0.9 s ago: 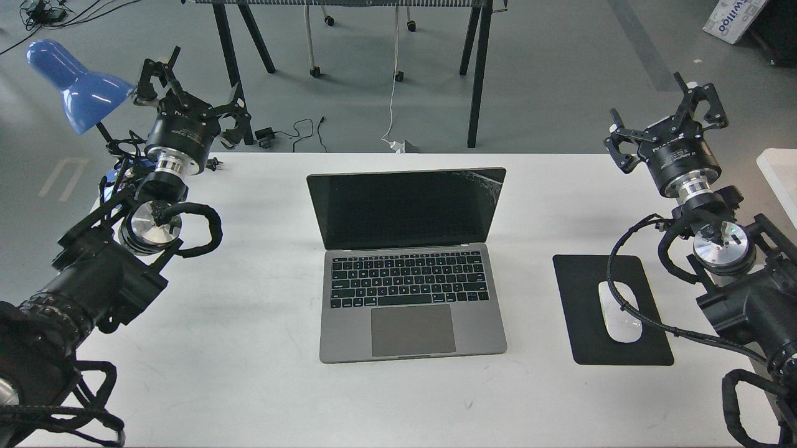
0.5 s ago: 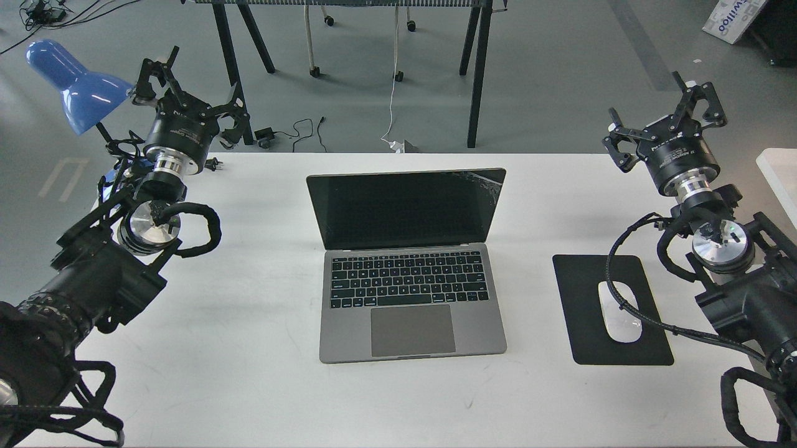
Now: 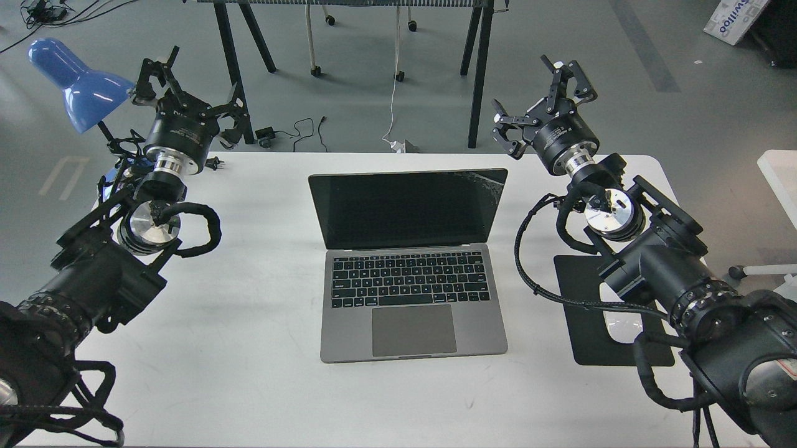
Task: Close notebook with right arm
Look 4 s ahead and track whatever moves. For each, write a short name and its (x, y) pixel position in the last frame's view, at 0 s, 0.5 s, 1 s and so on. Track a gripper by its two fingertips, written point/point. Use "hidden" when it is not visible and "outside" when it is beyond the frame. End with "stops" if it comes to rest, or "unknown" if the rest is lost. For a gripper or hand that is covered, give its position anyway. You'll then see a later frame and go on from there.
grey laptop: (408, 266) (408, 271) (410, 290) (411, 300) stops
robot's right gripper: (547, 57)/(501, 97) (500, 70)/(460, 114) (477, 114)/(442, 161) (470, 176)/(442, 225) (459, 249)/(440, 298) (464, 266)/(451, 314) (465, 267)/(454, 315) (513, 135)/(481, 184) (662, 55)/(600, 91)

